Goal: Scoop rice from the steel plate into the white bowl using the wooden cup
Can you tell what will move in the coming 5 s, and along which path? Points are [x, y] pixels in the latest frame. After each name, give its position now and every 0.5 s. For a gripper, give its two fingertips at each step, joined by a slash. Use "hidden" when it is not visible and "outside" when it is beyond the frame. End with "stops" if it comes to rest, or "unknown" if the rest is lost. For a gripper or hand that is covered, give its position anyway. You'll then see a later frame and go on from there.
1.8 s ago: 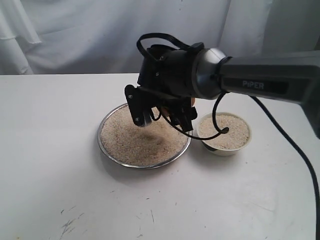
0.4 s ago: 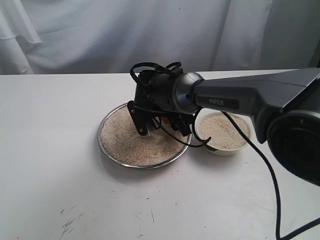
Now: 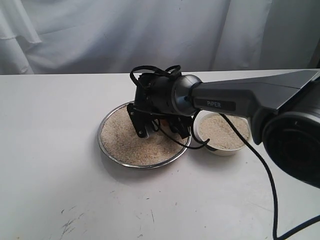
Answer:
wooden cup: [167, 119] [163, 124] [158, 128] [155, 130] [152, 132] [148, 133] [146, 132] [144, 130] [140, 128] [137, 127] [136, 125]
robot's right gripper: [185, 120]/[173, 95] [182, 126]/[170, 101] [177, 129]/[165, 104] [173, 132]/[161, 107] [170, 134]/[157, 109] [165, 136]/[151, 111] [157, 136]/[145, 111] [153, 139]/[143, 113] [148, 141]/[141, 115] [143, 142]/[140, 115] [139, 143]/[138, 116]

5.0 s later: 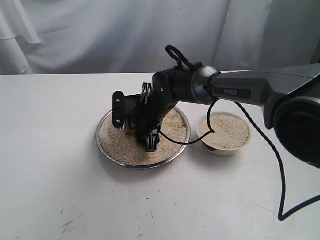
wooden cup: [136, 125] [134, 125] [136, 123] [137, 116] [138, 94] [157, 75] [200, 74] [237, 95] [244, 106] [242, 112] [239, 114]
robot's right gripper: [139, 143]/[138, 116] [135, 142]/[137, 116] [138, 139]/[141, 114] [135, 133]/[139, 109] [135, 116]/[141, 92] [153, 99]/[158, 74] [197, 99]/[203, 73] [240, 121]/[246, 94] [242, 130]/[248, 103] [248, 134]/[253, 107] [246, 132]/[248, 103]

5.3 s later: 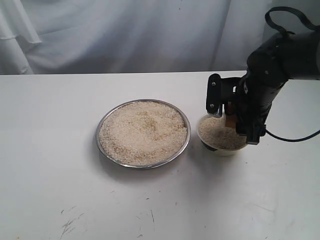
wooden cup: [237, 115] [243, 117] [242, 116] [250, 115] [255, 115] [248, 112] [241, 110] [242, 109] [239, 100] [201, 83] [174, 84]
robot's right gripper: [245, 132]/[245, 102] [253, 134]/[252, 103] [252, 131]/[249, 100] [257, 130]/[253, 98] [263, 130]/[258, 99] [256, 125]/[247, 94] [253, 119]/[242, 88] [258, 123]/[250, 91] [244, 117]/[249, 83] [196, 100]/[209, 68] [171, 112]/[175, 80]

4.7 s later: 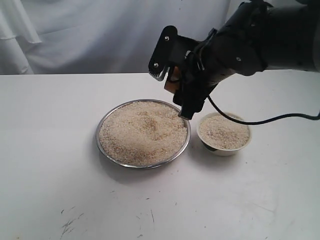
wooden cup: [180, 81] [170, 87] [163, 89] [166, 91] [164, 94] [155, 97] [152, 101] [151, 110] [149, 123] [147, 129] [144, 130]
robot's right gripper: [181, 100]/[193, 68] [174, 115]/[172, 82] [163, 92]/[157, 61] [179, 98]/[163, 74] [184, 96]/[165, 75] [169, 93]/[147, 74] [165, 106]/[142, 90] [157, 117]/[135, 100] [158, 124]/[138, 105] [154, 132]/[135, 112] [150, 139]/[134, 116]

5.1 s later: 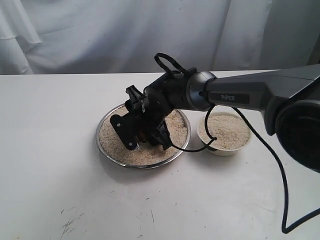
wooden cup: [143, 130] [142, 129] [141, 129] [140, 128] [139, 123] [139, 113] [141, 97] [161, 66] [205, 77] [235, 92] [247, 102]
robot's right gripper: [148, 140]/[133, 117] [149, 140]/[138, 114] [145, 142]/[136, 116] [142, 144]/[134, 117] [141, 144]/[134, 117] [137, 139]/[134, 112] [139, 121]/[142, 95] [156, 83]/[158, 53] [215, 109]/[218, 81] [253, 120]/[255, 93] [248, 124]/[249, 95]

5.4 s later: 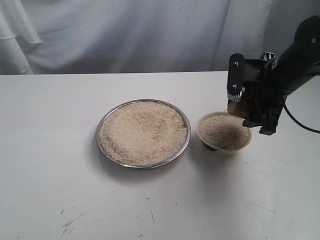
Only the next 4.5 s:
wooden cup: [242, 105] [243, 105] [244, 107] [244, 110] [245, 111] [247, 112] [245, 112] [245, 111] [245, 110] [243, 108]
robot's right gripper: [248, 124]/[249, 94] [249, 125]/[250, 95] [255, 125]/[255, 95] [252, 126]/[249, 96] [253, 126]/[249, 96] [252, 126]/[245, 96] [255, 125]/[246, 94] [260, 123]/[250, 92] [262, 120]/[251, 89] [259, 113]/[248, 82]

